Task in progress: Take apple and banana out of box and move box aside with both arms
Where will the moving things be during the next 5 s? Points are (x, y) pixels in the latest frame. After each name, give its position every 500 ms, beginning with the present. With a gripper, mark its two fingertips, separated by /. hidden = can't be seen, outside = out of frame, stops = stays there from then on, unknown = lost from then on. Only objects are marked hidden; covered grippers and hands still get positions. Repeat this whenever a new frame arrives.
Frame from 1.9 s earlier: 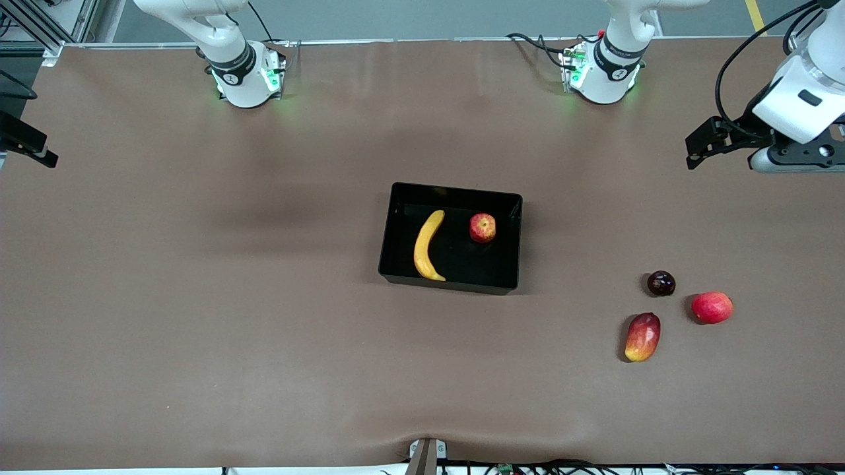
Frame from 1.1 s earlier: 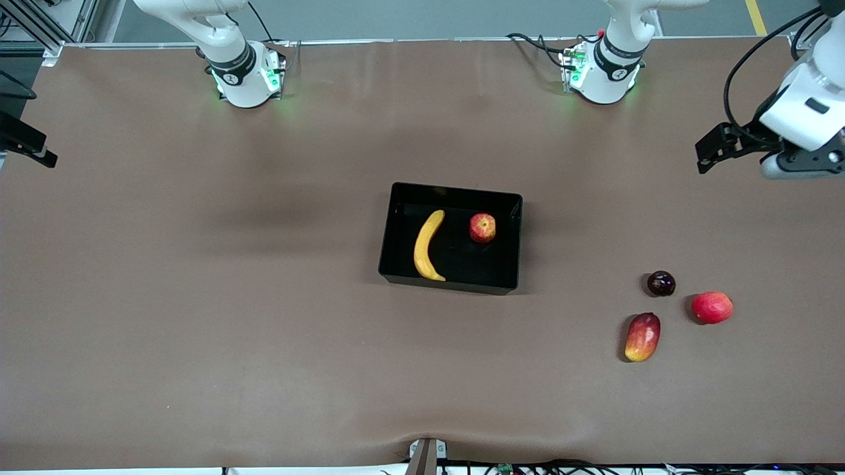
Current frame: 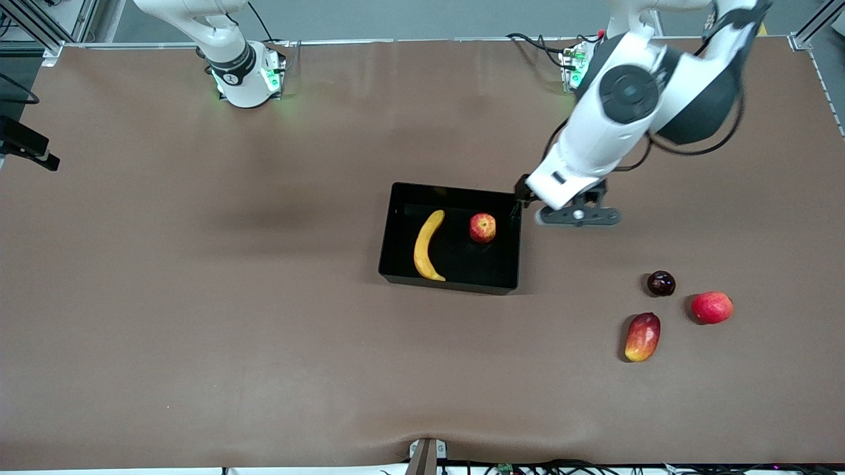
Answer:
red-yellow apple: (483, 228) (483, 228) hidden (483, 228) (484, 228) (499, 232) (548, 253) (619, 287) (674, 317) (694, 339) (691, 348)
robot's left gripper: (528, 204)/(573, 205) (488, 212)/(529, 214) (466, 223)/(503, 223) (459, 227)/(494, 226) (461, 226)/(492, 224) (472, 232)/(497, 229) (516, 245)/(547, 242) (623, 278)/(656, 281) (673, 309)/(705, 316) (681, 336)/(712, 343) (676, 340)/(705, 346)

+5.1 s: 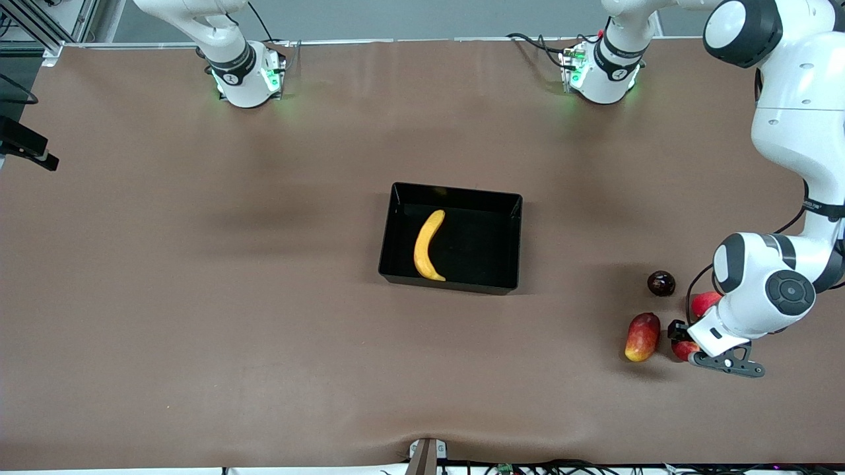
yellow banana: (425, 245) (425, 245) (425, 245) (425, 245) (425, 245) (425, 245) (425, 245) (425, 245) (434, 248) (466, 257) (528, 278)
robot's left gripper: (675, 341)/(704, 347) (675, 344)/(713, 351) (672, 340)/(713, 347) (627, 307)/(669, 316) (523, 266)/(563, 272) (438, 230)/(475, 233) (414, 229)/(449, 233) (412, 232)/(442, 236) (422, 240)/(435, 241) (447, 242)/(462, 243) (516, 271)/(532, 273)
robot's right gripper: outside/(54, 166) outside/(54, 166) outside/(54, 166) outside/(54, 166) (0, 169)/(56, 168) (4, 177)/(59, 177) (10, 191)/(64, 191) (33, 209)/(84, 209) (58, 228)/(106, 228) (129, 227)/(172, 224) (244, 224)/(287, 222)

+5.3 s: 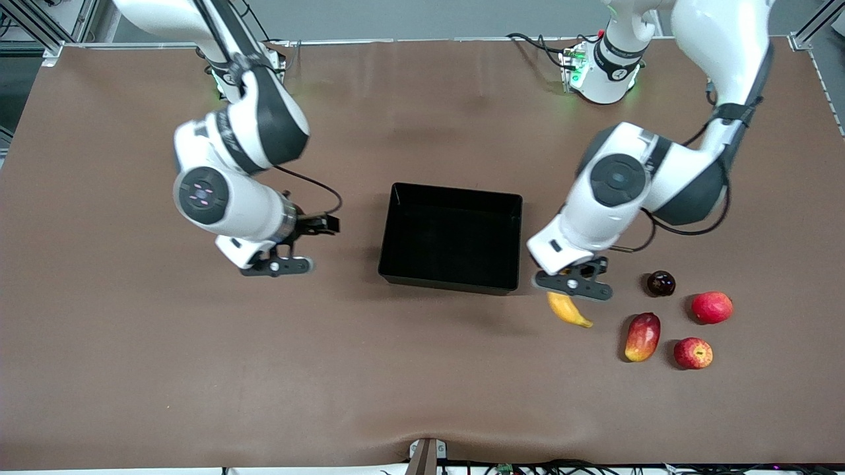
yellow banana: (564, 290) (595, 286) (600, 292) (605, 297) stops
black plastic box: (452, 237) (452, 237) (453, 238) (454, 239) (446, 242) (385, 239) (281, 229) (196, 222) (189, 227) (183, 231) (186, 233)
robot's left gripper: (549, 272)/(564, 276) (587, 267)/(600, 274) (593, 275)/(605, 282) (599, 283)/(610, 290) (600, 286)/(612, 293) (593, 284)/(625, 302) (592, 281)/(632, 293) (629, 258)/(676, 265) (658, 240)/(711, 240) (701, 223)/(761, 220) (688, 194)/(747, 190)
robot's right gripper: (291, 233)/(331, 231) (343, 235)/(381, 239) (372, 230)/(402, 233) (388, 234)/(392, 235) (383, 238)/(385, 238) (317, 232)/(319, 232) (198, 225)/(201, 225) (110, 217)/(112, 218) (87, 225)/(89, 225) (114, 229)/(116, 229) (124, 229)/(129, 229)

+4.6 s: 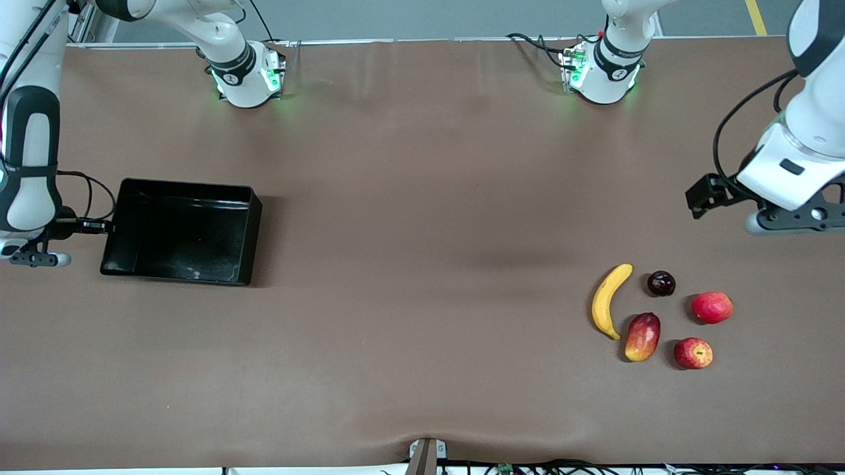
robot's left gripper: (696, 216)/(757, 212) (690, 187)/(750, 183) (686, 173)/(745, 169) (694, 165)/(752, 162) (711, 164)/(769, 163) stops
robot's right gripper: (117, 229)/(119, 229) (121, 229)/(132, 229) (51, 248)/(83, 245) outside/(18, 266) outside/(11, 266) outside/(26, 265) outside/(48, 228) (29, 197)/(84, 198) (63, 163)/(112, 164) outside/(45, 174) (7, 173)/(60, 178)

